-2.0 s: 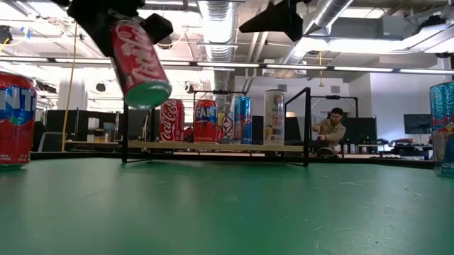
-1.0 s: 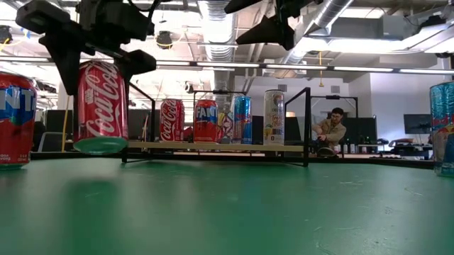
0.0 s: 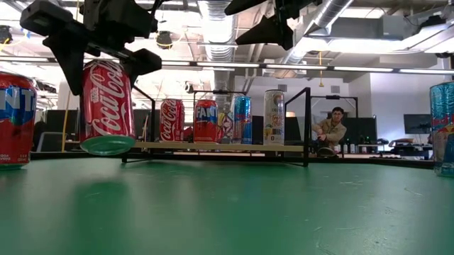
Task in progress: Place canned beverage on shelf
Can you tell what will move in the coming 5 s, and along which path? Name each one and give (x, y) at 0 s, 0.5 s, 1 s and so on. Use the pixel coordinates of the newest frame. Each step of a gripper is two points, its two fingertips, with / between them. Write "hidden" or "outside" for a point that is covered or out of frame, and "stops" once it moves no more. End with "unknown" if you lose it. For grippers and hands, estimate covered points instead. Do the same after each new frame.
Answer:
red Coca-Cola can: (107, 108) (110, 117) (112, 124) stops
robot's left gripper: (119, 104)/(79, 94) (127, 104)/(82, 92) (131, 98)/(84, 88) (113, 98)/(69, 88) (111, 76)/(71, 66) (144, 20)/outside (141, 44)/(122, 18) (144, 45)/(122, 17) (147, 34)/(124, 8) (139, 62)/(117, 39) (138, 73)/(113, 48)
robot's right gripper: (227, 13)/(237, 43) (227, 14)/(237, 43) (227, 14)/(237, 43) (227, 15)/(237, 44) (227, 19)/(237, 47) (228, 7)/(236, 43) outside/(240, 33) outside/(250, 15) outside/(252, 16) outside/(251, 19) outside/(250, 27)

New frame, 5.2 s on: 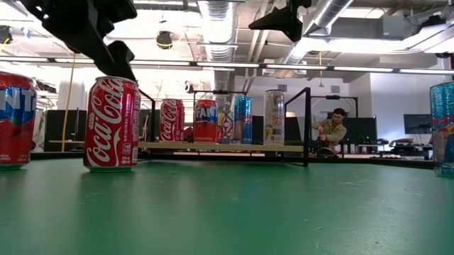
red Coca-Cola can: (112, 124) (112, 124) (112, 124) (153, 77) (165, 86) (166, 110) (164, 115) stops
robot's left gripper: (135, 86)/(110, 64) (131, 106)/(104, 92) (130, 108)/(109, 98) (160, 64)/(149, 54) (171, 76)/(169, 72) (175, 101)/(171, 99) (173, 105)/(171, 101) (170, 106)/(167, 103) (171, 103)/(170, 100) (176, 71)/(175, 60) (158, 77)/(157, 75)
robot's right gripper: outside/(250, 27) outside/(254, 34) outside/(254, 34) (250, 2)/(254, 35) outside/(249, 29) outside/(248, 28) outside/(248, 28) outside/(248, 28) outside/(248, 28) outside/(248, 29) outside/(248, 32)

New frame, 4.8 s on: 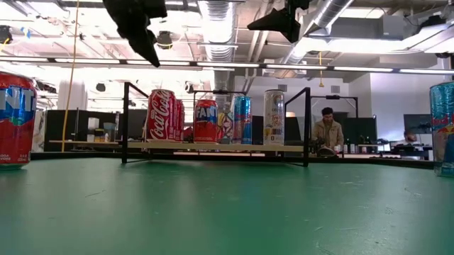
robot's left gripper: (159, 66)/(155, 59) (159, 89)/(159, 89) (161, 101)/(161, 101) (162, 102)/(162, 102) (165, 87)/(165, 87) (65, 14)/(65, 14) (19, 17)/(6, 0) (52, 50)/(20, 19) (49, 60)/(11, 35) (28, 89)/outside (23, 104)/outside

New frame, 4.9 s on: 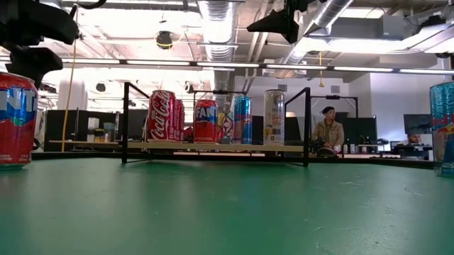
orange Fanta can: (8, 120) (9, 117) (87, 79) (152, 86) (195, 92) (207, 95) (206, 97) (203, 99) (200, 107) (200, 112) (201, 113)
robot's left gripper: (24, 103)/outside (23, 99)/outside (98, 68)/(80, 48) (161, 71)/(146, 55) (203, 80)/(197, 70) (208, 84)/(204, 77) (206, 87)/(203, 82) (203, 88)/(200, 83) (202, 91)/(199, 87) (202, 100)/(199, 97) (203, 100)/(200, 97)
robot's right gripper: outside/(248, 30) outside/(248, 30) outside/(259, 28) outside/(281, 20) outside/(279, 23) (274, 1)/(278, 28) (271, 15)/(278, 37) (272, 18)/(279, 40) (272, 25)/(281, 44) stops

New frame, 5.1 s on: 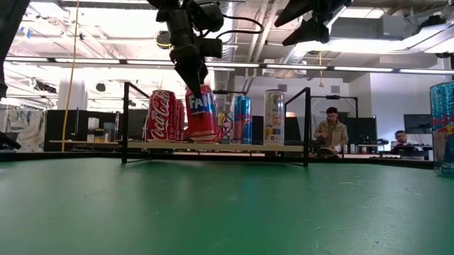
robot's left gripper: (203, 100)/(200, 97) (207, 98)/(204, 97) (209, 92)/(206, 91) (197, 44)/(195, 36) (154, 25)/(155, 9) (144, 30)/(145, 12) (144, 31)/(144, 13) (144, 31)/(144, 14) (144, 33)/(145, 16) (137, 2)/outside (134, 25)/outside
robot's right gripper: (275, 27)/(283, 46) (275, 27)/(283, 46) (275, 27)/(283, 46) (262, 23)/(271, 44) (207, 49)/(218, 68) (181, 86)/(190, 96) (189, 101)/(190, 102) (193, 102)/(194, 103) (219, 53)/(220, 55) (343, 11)/(344, 13) (385, 29)/(401, 38)

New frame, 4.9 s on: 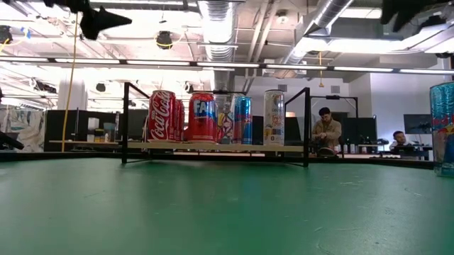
blue Red Bull can: (450, 129) (450, 129) (450, 129) (450, 129) (447, 127) (441, 123) (435, 119) (345, 91) (285, 86) (258, 101) (242, 110)
robot's right gripper: (385, 26)/(396, 33) (409, 52)/(450, 55) (439, 63)/outside (437, 89)/outside (428, 99)/outside (428, 100)/outside (432, 96)/outside (343, 57)/(369, 63) (257, 57)/(271, 61) (240, 85)/(247, 84) (241, 89)/(247, 89)

